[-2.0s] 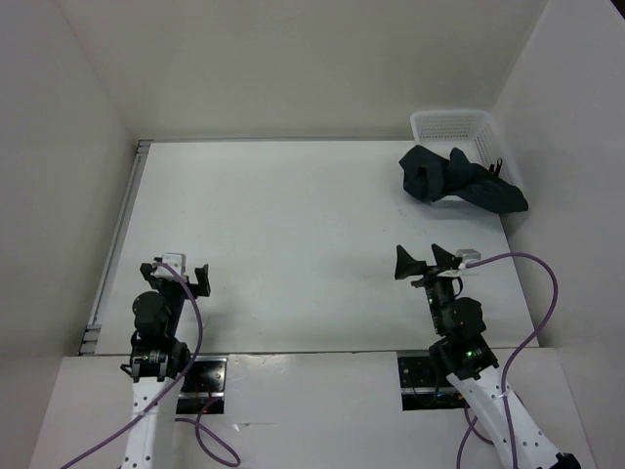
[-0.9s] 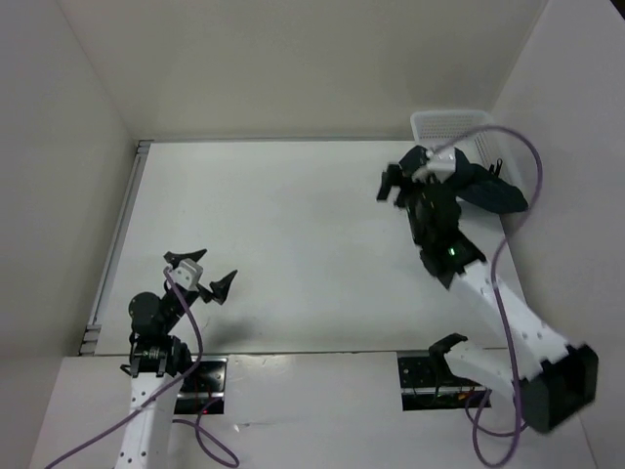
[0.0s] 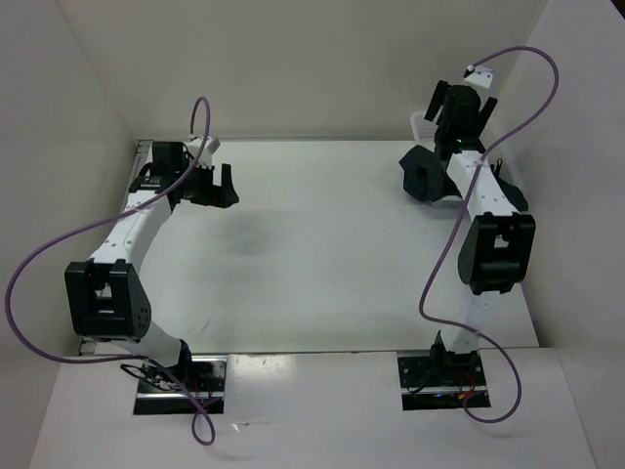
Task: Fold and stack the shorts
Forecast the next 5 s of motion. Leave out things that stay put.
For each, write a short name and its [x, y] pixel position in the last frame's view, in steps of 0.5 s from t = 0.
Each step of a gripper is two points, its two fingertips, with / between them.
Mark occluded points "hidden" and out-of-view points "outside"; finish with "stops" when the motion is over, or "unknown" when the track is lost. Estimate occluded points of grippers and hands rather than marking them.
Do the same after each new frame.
dark shorts: [459, 181] [459, 181] [459, 179] [449, 165] [384, 151] [347, 189] [311, 227] [298, 243] [303, 245] [293, 233] [291, 229]
robot's left gripper: [212, 193]/[238, 198] [212, 195]/[237, 198] [228, 197]/[252, 201] [214, 162]/[242, 170] [195, 159]/[226, 169] [182, 194]/[214, 200] [219, 253]/[244, 259] [253, 268]/[272, 277] [269, 263]/[269, 263] [194, 164]/[218, 167] [270, 227]/[291, 243]
robot's right gripper: [439, 106]/[471, 116] [446, 149]/[472, 162] [458, 174]/[458, 174] [473, 95]/[473, 95] [365, 41]/[370, 41] [252, 184]/[284, 165] [306, 205]/[333, 193] [312, 240]/[333, 230] [315, 236]/[316, 236] [316, 174]/[317, 173] [341, 180]/[342, 180]

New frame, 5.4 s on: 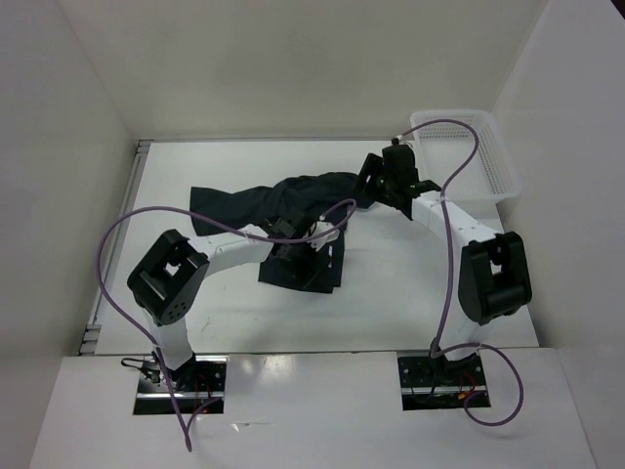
dark shorts: [290, 225] [290, 225] [290, 225] [283, 222] [277, 220] [278, 230] [278, 232] [279, 232] [285, 189] [290, 172] [275, 187]
robot's left gripper: [296, 265]/[314, 284] [323, 263]/[337, 279] [333, 276]/[333, 277] [301, 268]/[301, 268] [244, 260]/[244, 260] [235, 299]/[246, 307] [241, 309]/[254, 323] [238, 309]/[238, 309] [222, 182]/[222, 182] [180, 143]/[180, 143] [189, 166]/[189, 166]
robot's right gripper: [353, 185]/[373, 194] [356, 197]/[375, 203] [353, 201]/[370, 208] [358, 203]/[358, 203] [364, 228]/[375, 230] [360, 231]/[385, 237] [365, 237]/[389, 246] [377, 245]/[377, 245] [364, 132]/[364, 132] [366, 154]/[366, 154] [323, 171]/[323, 171]

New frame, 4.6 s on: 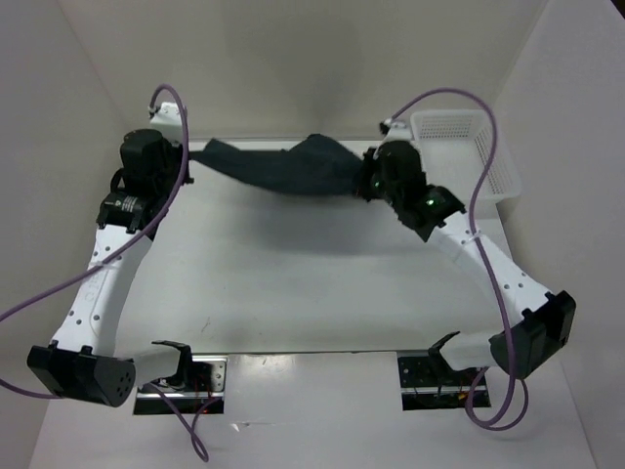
dark shorts: [291, 169] [271, 191] [272, 170] [279, 231] [274, 259] [271, 271] [271, 271] [271, 268] [276, 256] [278, 251] [278, 251]
robot's left gripper: [182, 156]/[182, 156] [187, 147]/[187, 147] [149, 103]/[149, 103] [191, 273]/[191, 273] [178, 311]/[187, 314] [186, 277]/[210, 286] [188, 261]/[209, 265] [182, 251]/[202, 253] [198, 203]/[219, 205] [218, 189]/[236, 190] [224, 181]/[236, 181]
robot's right gripper: [356, 177]/[356, 177] [319, 146]/[319, 146] [347, 123]/[347, 123] [342, 268]/[342, 268] [340, 305]/[343, 305] [348, 296]/[368, 299] [346, 228]/[368, 232] [352, 227]/[372, 231] [358, 204]/[376, 208] [356, 196]/[374, 198] [357, 202]/[375, 204]

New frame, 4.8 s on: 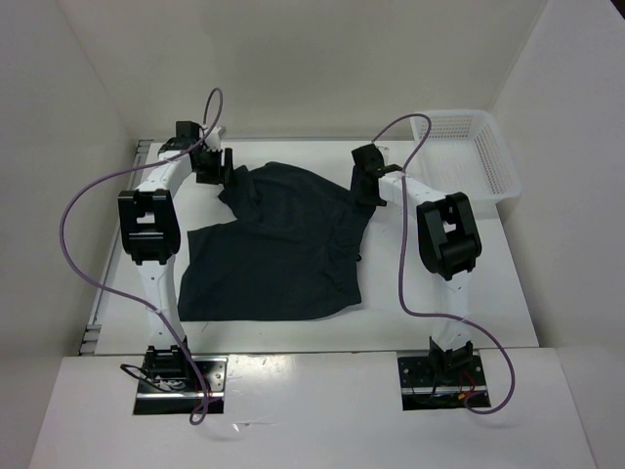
dark shorts: [278, 251] [278, 251] [278, 251] [278, 251] [277, 251] [275, 251] [275, 251] [273, 255] [270, 259] [271, 265] [271, 266]
robot's left gripper: [220, 183]/[237, 183] [229, 182]/[231, 182] [216, 182]/[231, 182] [232, 188]/[234, 188] [217, 181]/[217, 181] [192, 225]/[214, 223] [220, 166]/[241, 167] [245, 187]/[245, 187] [232, 202]/[234, 203] [233, 228]/[247, 231] [228, 221]/[243, 222]
robot's right gripper: [357, 201]/[375, 203] [358, 202]/[375, 205] [358, 203]/[375, 205] [360, 207]/[374, 209] [366, 206]/[366, 206] [362, 204]/[362, 204] [361, 205]/[361, 205] [359, 205]/[359, 205] [337, 191]/[337, 191] [336, 228]/[336, 228] [339, 234]/[339, 234]

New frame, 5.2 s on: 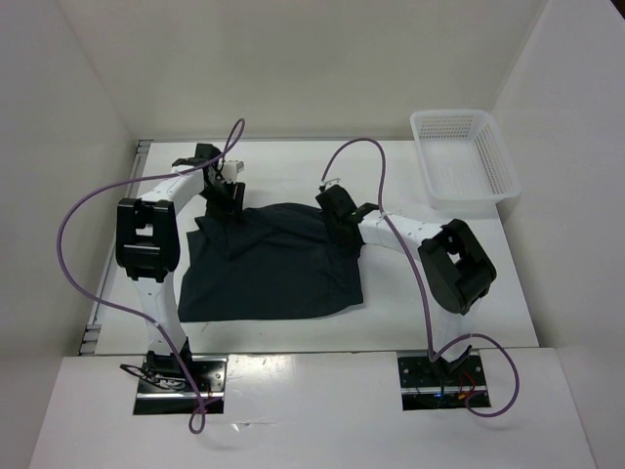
dark shorts: [271, 266] [271, 266] [280, 229] [287, 222] [289, 230] stops
robot's left gripper: [228, 221]/[243, 222] [236, 226]/[240, 226] [234, 169]/[234, 169] [233, 158]/[233, 158] [221, 246]/[233, 250] [209, 215]/[223, 217] [227, 232]/[240, 234] [226, 246]/[226, 246] [207, 253]/[216, 255] [192, 244]/[204, 243] [206, 252]/[221, 250]
robot's right gripper: [339, 236]/[339, 236] [339, 236]/[339, 236] [367, 177]/[367, 177] [368, 159]/[368, 159] [361, 211]/[361, 211] [361, 216]/[361, 216] [360, 224]/[360, 224] [360, 224]/[360, 224] [359, 224]/[359, 224] [358, 226]/[358, 226] [359, 232]/[359, 232]

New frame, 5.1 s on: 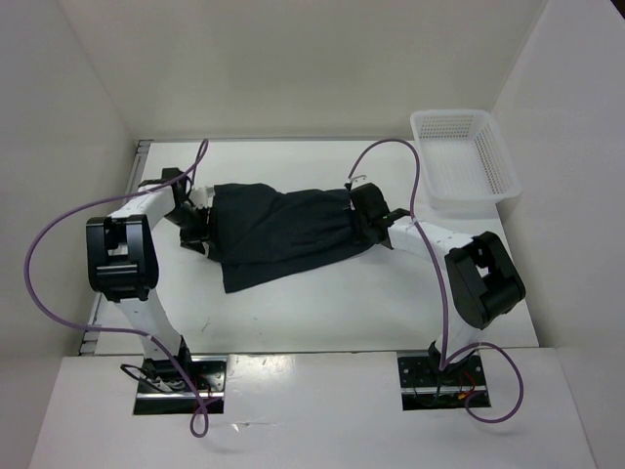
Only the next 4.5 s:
dark shorts: [286, 233] [286, 233] [284, 213] [284, 199] [291, 218] [296, 226] stops
robot's left gripper: [207, 252]/[221, 250] [219, 256]/[219, 256] [218, 214]/[218, 214] [218, 155]/[218, 155] [249, 251]/[249, 251] [256, 267]/[256, 267] [244, 293]/[254, 296] [244, 284]/[268, 297] [242, 285]/[255, 293] [235, 280]/[242, 282]
robot's right gripper: [359, 232]/[359, 232] [359, 232]/[359, 232] [345, 185]/[345, 185] [355, 133]/[355, 133] [375, 188]/[375, 188] [379, 181]/[379, 181] [371, 208]/[384, 207] [378, 191]/[399, 196] [386, 210]/[397, 216] [387, 217]/[387, 217]

